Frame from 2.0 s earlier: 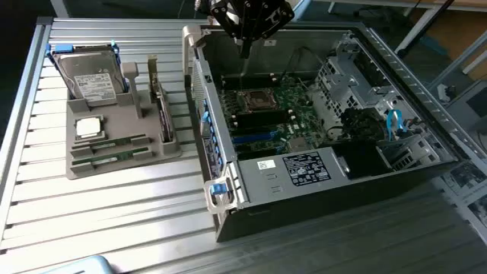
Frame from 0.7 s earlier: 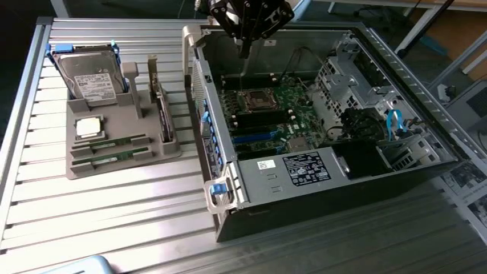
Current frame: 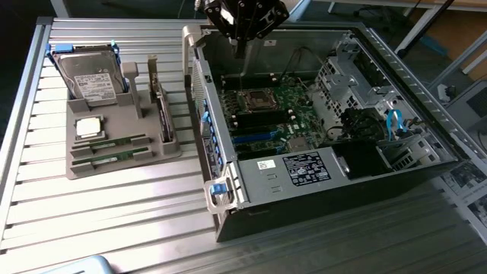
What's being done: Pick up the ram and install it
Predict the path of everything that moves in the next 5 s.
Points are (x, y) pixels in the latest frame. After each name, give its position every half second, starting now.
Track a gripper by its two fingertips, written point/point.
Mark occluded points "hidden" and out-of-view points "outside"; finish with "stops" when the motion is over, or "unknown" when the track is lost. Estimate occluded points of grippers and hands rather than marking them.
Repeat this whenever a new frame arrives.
gripper: (239, 54)/(239, 54) (237, 54)/(236, 54) (234, 54)/(234, 54) (232, 54)/(231, 54) (229, 54)/(229, 54) (226, 54)/(226, 54) (224, 54)/(224, 54) (222, 54)/(221, 54) (219, 55)/(219, 55) (217, 55)/(217, 55) (214, 55)/(213, 55)

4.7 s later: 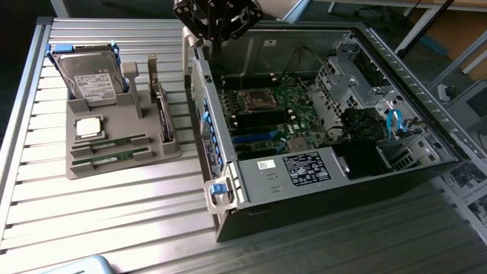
gripper: (216, 55)/(215, 55) (212, 55)/(212, 55) (209, 55)/(208, 55) (206, 55)/(206, 55) (202, 56)/(202, 56) (199, 56)/(199, 56) (196, 56)/(195, 56) (191, 56)/(191, 56) (187, 56)/(187, 56) (182, 57)/(181, 57) (177, 57)/(177, 57)

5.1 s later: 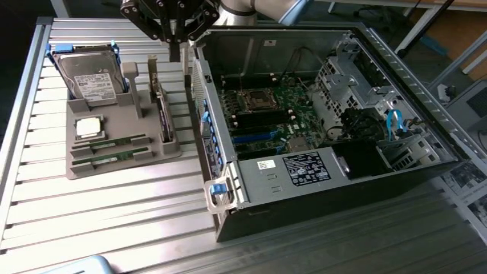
gripper: (176, 57)/(176, 57) (172, 57)/(172, 57) (169, 58)/(168, 58) (165, 58)/(165, 58) (161, 58)/(160, 58) (157, 58)/(156, 58) (153, 59)/(152, 59) (147, 59)/(146, 59) (141, 59)/(141, 59) (135, 60)/(134, 60) (129, 60)/(129, 60)

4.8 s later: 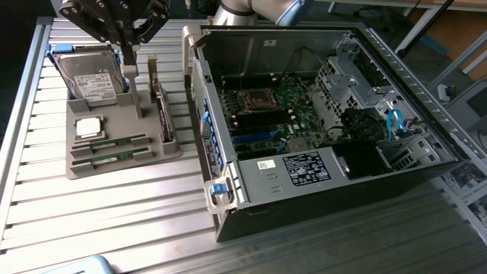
gripper: (131, 60)/(131, 60) (126, 60)/(125, 60) (121, 61)/(120, 61) (114, 61)/(114, 61) (108, 61)/(107, 61) (101, 62)/(101, 62) (101, 62)/(101, 62) (101, 62)/(101, 62) stops

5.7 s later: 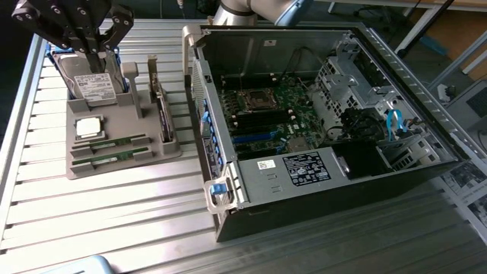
gripper: (101, 67)/(100, 67) (101, 68)/(100, 68) (101, 68)/(100, 68) (101, 69)/(100, 69) (101, 71)/(100, 71) (101, 72)/(100, 72) (101, 73)/(100, 73) (101, 74)/(100, 74) (101, 76)/(100, 76) stops

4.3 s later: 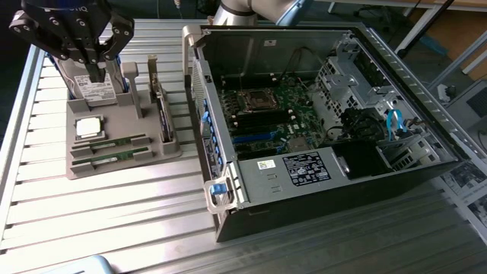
gripper: (101, 77)/(100, 77) (101, 78)/(100, 78) (101, 80)/(100, 80) (100, 82)/(100, 82) (100, 84)/(100, 84) (101, 86)/(100, 86) (101, 87)/(100, 87) (101, 89)/(100, 89) (101, 91)/(100, 91) stops

